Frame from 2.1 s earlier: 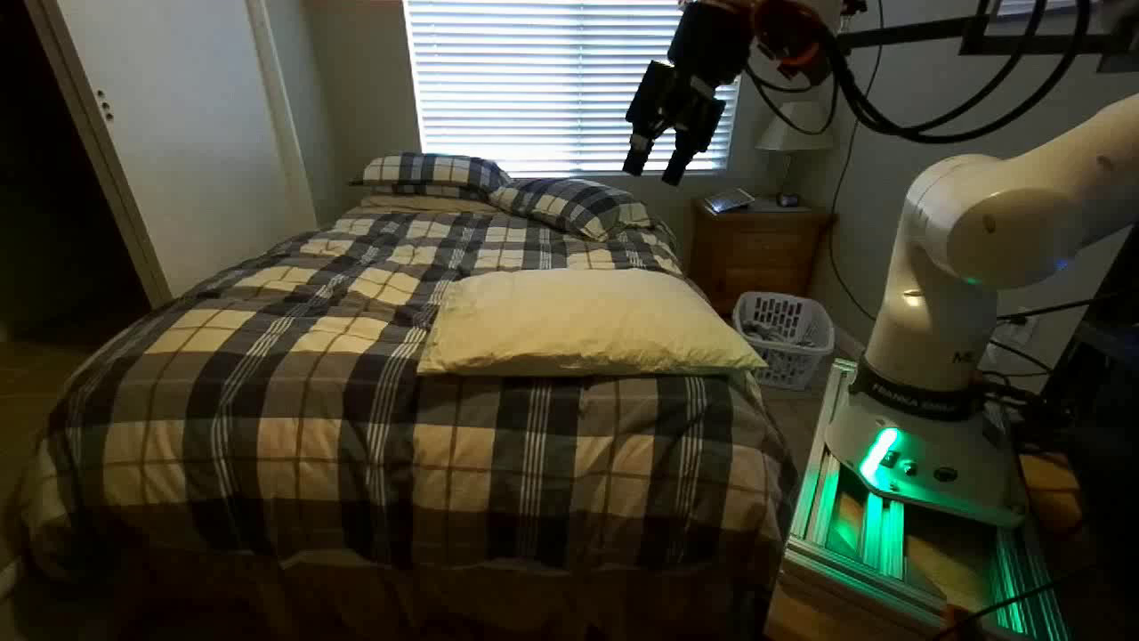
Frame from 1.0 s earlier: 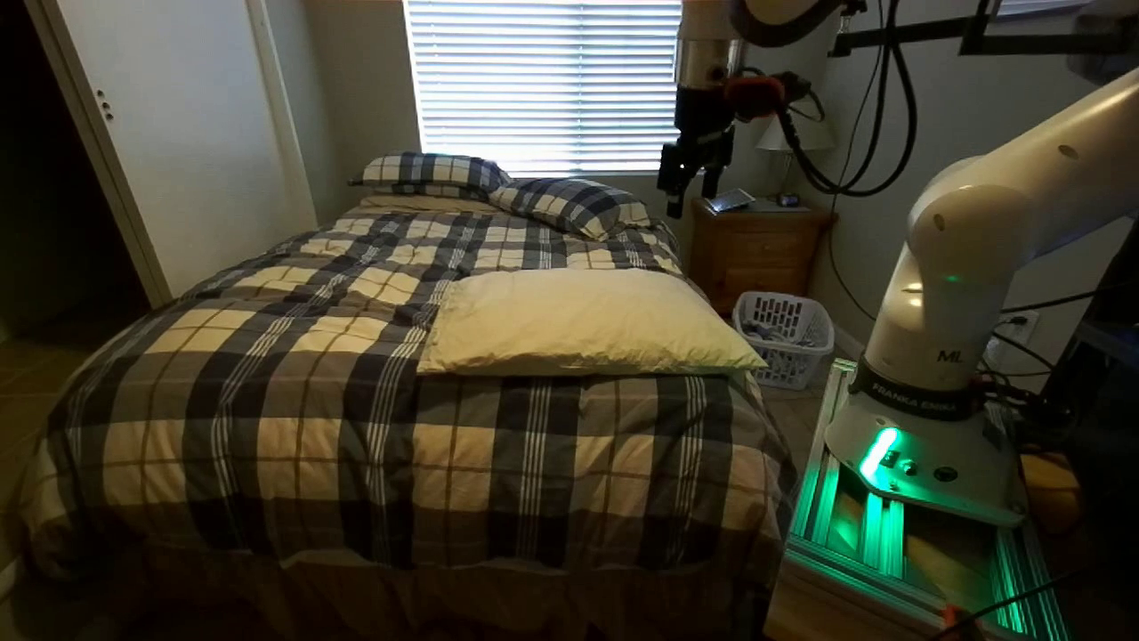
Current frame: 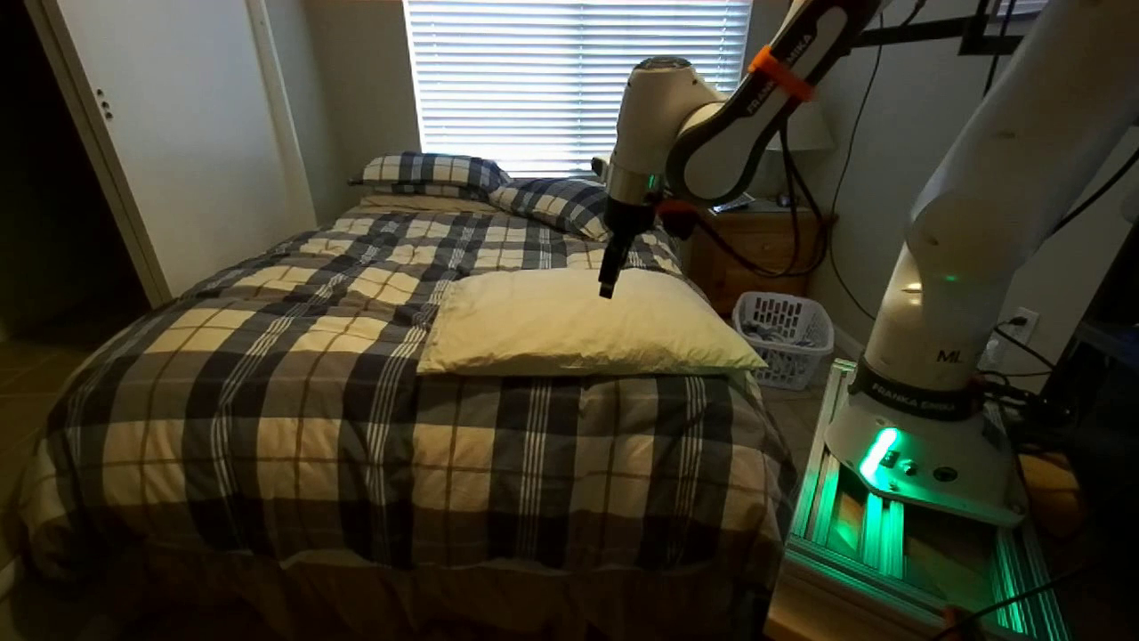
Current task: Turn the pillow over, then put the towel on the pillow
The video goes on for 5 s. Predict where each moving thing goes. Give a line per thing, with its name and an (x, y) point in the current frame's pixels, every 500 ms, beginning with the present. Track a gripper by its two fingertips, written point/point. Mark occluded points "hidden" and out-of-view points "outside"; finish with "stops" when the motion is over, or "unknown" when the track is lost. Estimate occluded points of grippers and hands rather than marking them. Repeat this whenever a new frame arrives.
pale yellow pillow: (584, 324) (584, 324) (584, 324) (584, 324) (584, 324) (584, 324) (584, 325) (584, 325) (586, 317) (591, 305) (598, 294)
gripper: (617, 268)/(605, 295) (617, 268)/(605, 295) (618, 266)/(610, 299) (612, 280)/(603, 314) (602, 310)/(593, 344) (601, 336)/(593, 371) (601, 345)/(597, 372) (598, 350)/(597, 357) (597, 325)/(597, 328) (610, 270)/(610, 273) (614, 268)/(614, 270)

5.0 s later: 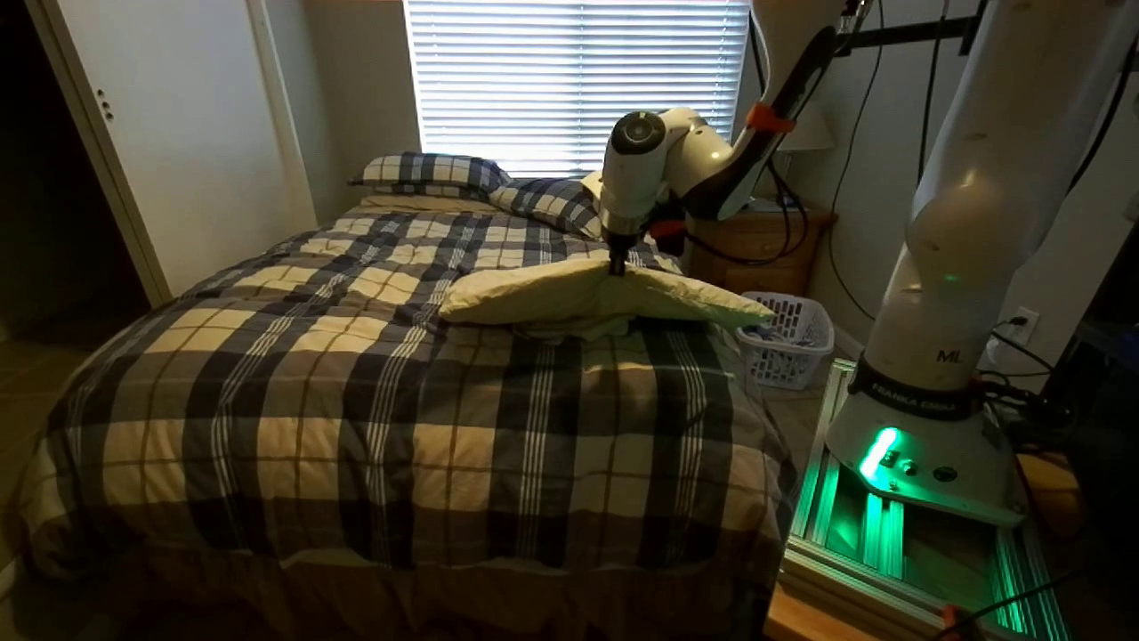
pale yellow pillow: (598, 294) (597, 288) (596, 271) (596, 248) (596, 231) (594, 226) (592, 215) stops
gripper: (614, 268)/(614, 270) (614, 269)/(613, 271) (611, 213)/(610, 216) (623, 174)/(622, 176) (622, 175)/(621, 177) (616, 163)/(615, 166) (611, 148)/(611, 150) (607, 148)/(606, 150) (604, 149)/(603, 151) (598, 147)/(598, 149) (594, 143)/(594, 145)

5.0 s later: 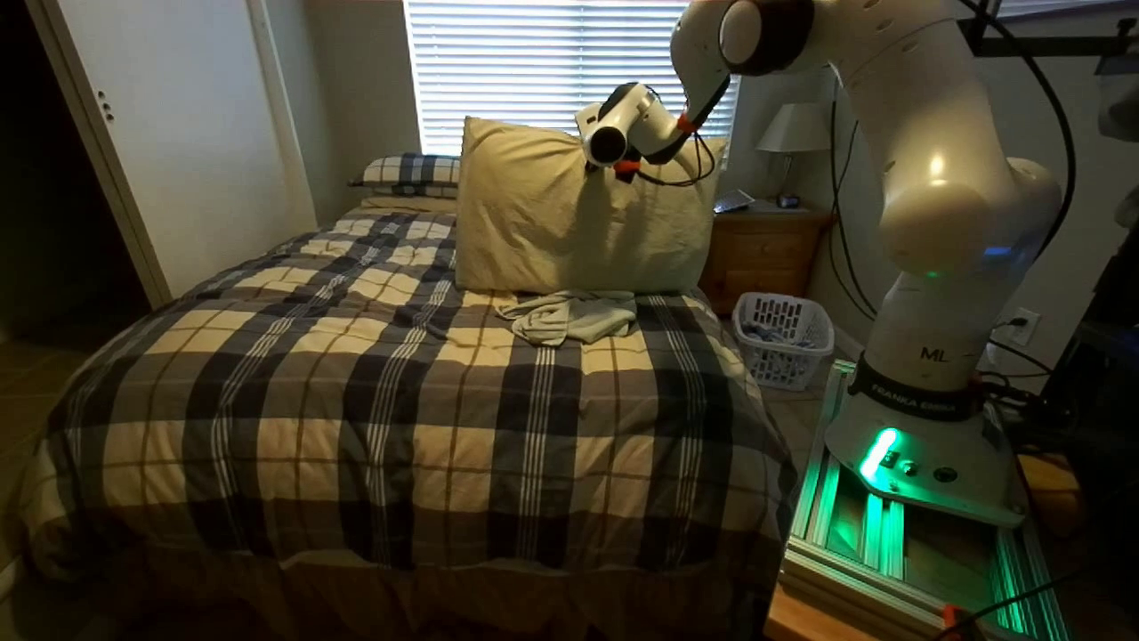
pale yellow pillow: (586, 210) (582, 241) (578, 256) stops
gripper: (594, 143)/(594, 145) (596, 117)/(591, 129) (606, 115)/(592, 142) (606, 142)/(592, 172) (607, 174)/(596, 201) (604, 218)/(595, 240) (608, 235)/(601, 255) (589, 257)/(581, 272) (582, 281)/(578, 294) (580, 295)/(578, 308) (578, 306)/(576, 317)

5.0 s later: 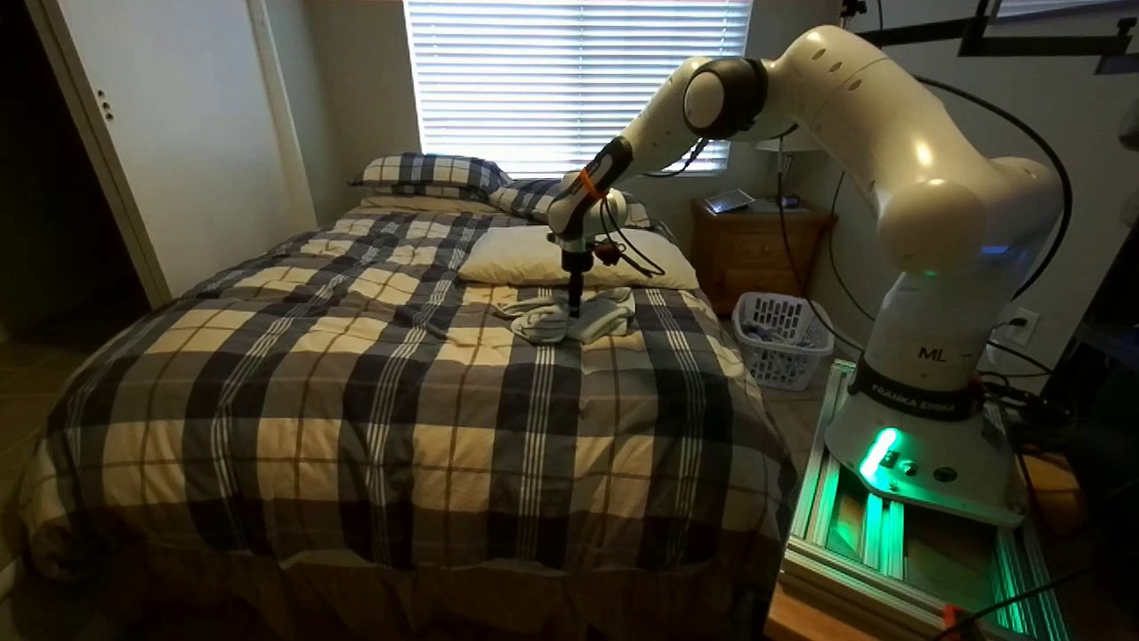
light grey towel: (569, 317) (569, 316) (569, 314) (566, 304) (561, 281) (562, 248) (568, 217) (576, 192) (588, 196) (602, 249) (602, 249)
gripper: (578, 306)/(576, 317) (577, 311)/(576, 314) (576, 309)/(576, 310) (574, 293)/(574, 294) (565, 254)/(565, 255) (569, 209)/(568, 212) (577, 167)/(576, 170) (592, 139)/(590, 142) (608, 138)/(606, 141) (619, 124)/(609, 141) (611, 135)/(593, 156)

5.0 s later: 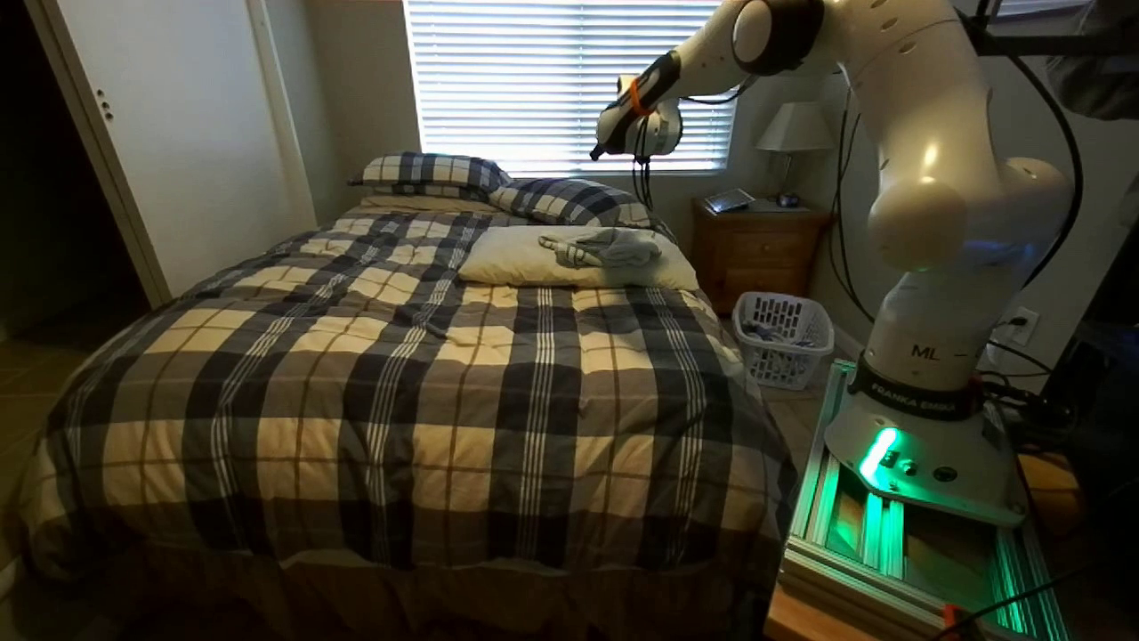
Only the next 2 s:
gripper: (611, 135)/(593, 156) (614, 158)/(590, 171) (624, 171)/(595, 179) (624, 181)/(594, 187) (625, 181)/(594, 187)

